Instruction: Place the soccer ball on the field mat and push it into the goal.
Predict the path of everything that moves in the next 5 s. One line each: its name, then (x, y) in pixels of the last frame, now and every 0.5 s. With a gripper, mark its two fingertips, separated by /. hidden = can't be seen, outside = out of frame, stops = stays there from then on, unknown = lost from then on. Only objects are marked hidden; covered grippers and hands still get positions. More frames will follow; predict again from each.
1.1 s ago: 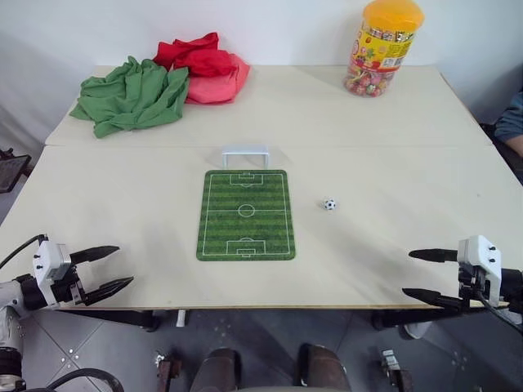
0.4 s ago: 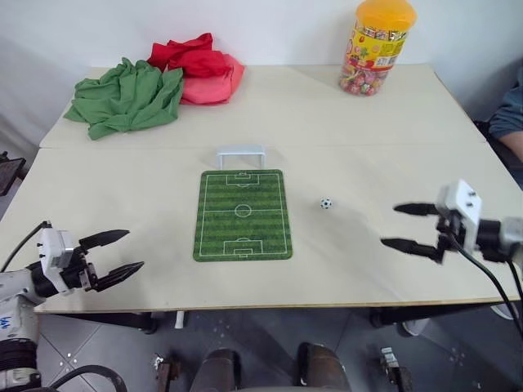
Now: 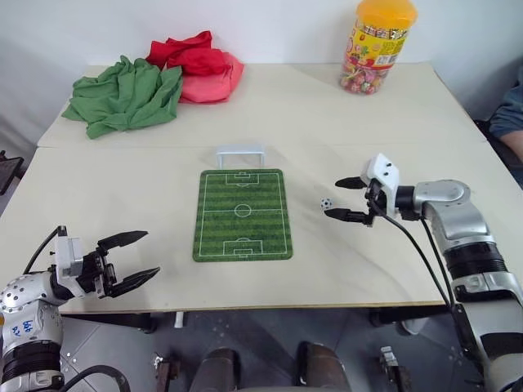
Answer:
miniature soccer ball: (326, 203) (319, 202) (314, 193) (286, 204) (260, 227) (235, 251) (234, 251) (233, 251) (227, 214) (225, 163) (247, 157)
left gripper: (148, 233)/(160, 268) (147, 238)/(159, 275) (152, 237)/(163, 274) (153, 244)/(163, 283) (150, 250)/(160, 289) (146, 256)/(157, 295) (148, 249)/(159, 287) (150, 246)/(160, 283) (131, 221)/(151, 255) (106, 184)/(138, 211) (102, 191)/(132, 213)
right gripper: (334, 184)/(324, 212) (318, 190)/(309, 212) (306, 188)/(302, 198) (277, 198)/(276, 213) (250, 220)/(252, 240) (223, 242)/(227, 267) (231, 253)/(233, 270) (236, 267)/(236, 270) (227, 233)/(228, 236) (237, 188)/(237, 192) (306, 192)/(305, 203)

